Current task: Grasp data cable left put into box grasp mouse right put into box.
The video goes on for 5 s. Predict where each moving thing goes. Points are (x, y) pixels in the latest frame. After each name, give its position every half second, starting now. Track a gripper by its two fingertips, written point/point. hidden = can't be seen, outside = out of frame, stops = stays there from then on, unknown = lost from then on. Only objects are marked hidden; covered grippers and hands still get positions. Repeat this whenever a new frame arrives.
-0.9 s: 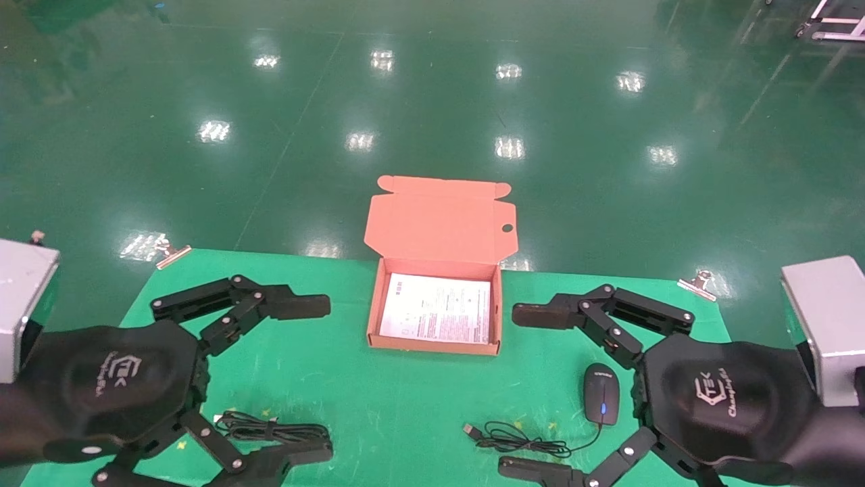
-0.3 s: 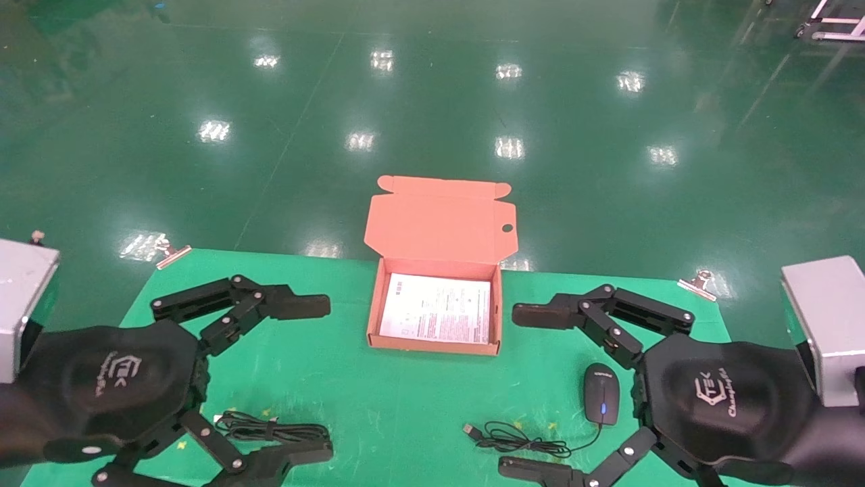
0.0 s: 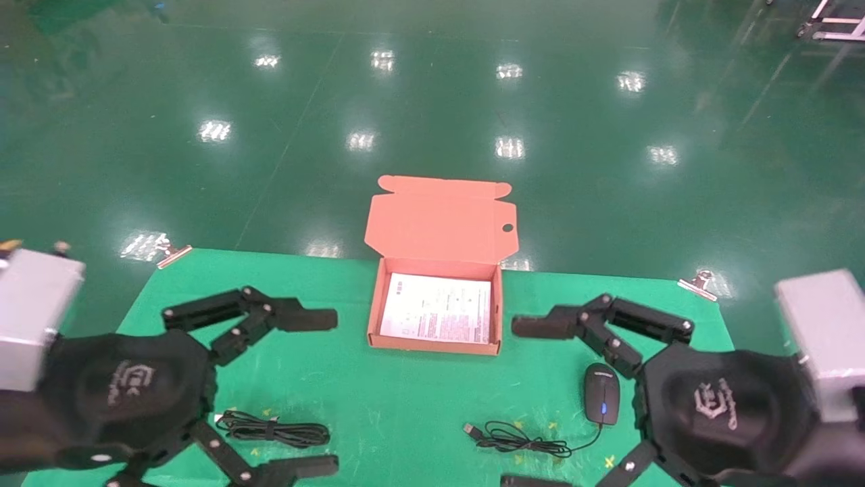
black coiled data cable: (272, 430) (272, 430) (272, 430) (272, 430) (272, 430) (272, 430) (272, 430) (272, 430) (273, 427) (282, 381) (303, 274)
black wired mouse: (601, 394) (601, 394) (601, 394) (601, 394) (601, 394) (601, 394) (601, 394) (601, 394) (601, 394) (582, 358) (533, 270)
robot's left gripper: (331, 462)/(333, 348) outside/(345, 410) outside/(311, 426) (271, 474)/(287, 413) (273, 452)/(281, 396) (269, 459)/(276, 404) (260, 464)/(266, 411) (263, 459)/(268, 414) (267, 449)/(270, 424) (272, 426)/(273, 417) (297, 305)/(297, 297)
robot's right gripper: (522, 473)/(523, 358) outside/(521, 419) outside/(560, 423) (592, 486)/(562, 424) (562, 484)/(543, 425) (550, 476)/(535, 420) (555, 468)/(543, 414) (553, 464)/(542, 418) (548, 454)/(542, 429) (551, 420)/(550, 413) (546, 247)/(547, 243)

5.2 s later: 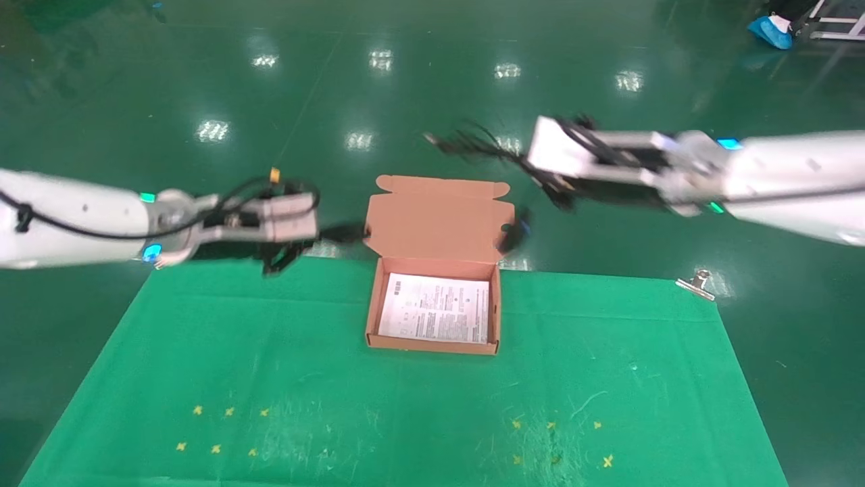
black coiled data cable: (311, 231) (317, 172) (297, 188) (257, 213) (250, 218) (250, 218) (292, 241) (341, 261) (389, 278) (437, 296) (438, 295)
black wired mouse: (514, 234) (472, 181) (465, 202) (440, 257) (409, 296) (413, 318) (426, 325) stops
robot's left gripper: (309, 250)/(308, 242) (319, 178)/(318, 170) (289, 204)/(288, 197) (248, 230)/(247, 223) (243, 233)/(242, 225) (244, 234)/(242, 226) (289, 255)/(288, 248) (379, 286)/(379, 279) (419, 308)/(419, 301) (421, 310)/(421, 301) (427, 244)/(425, 222)
robot's right gripper: (513, 178)/(514, 174) (449, 98)/(450, 94) (438, 138)/(439, 135) (416, 203)/(417, 200) (398, 241)/(398, 238) (431, 283)/(432, 280) (452, 276)/(455, 269) (536, 257)/(548, 235) (593, 281)/(616, 238) (599, 287)/(626, 236) (605, 230)/(634, 175)

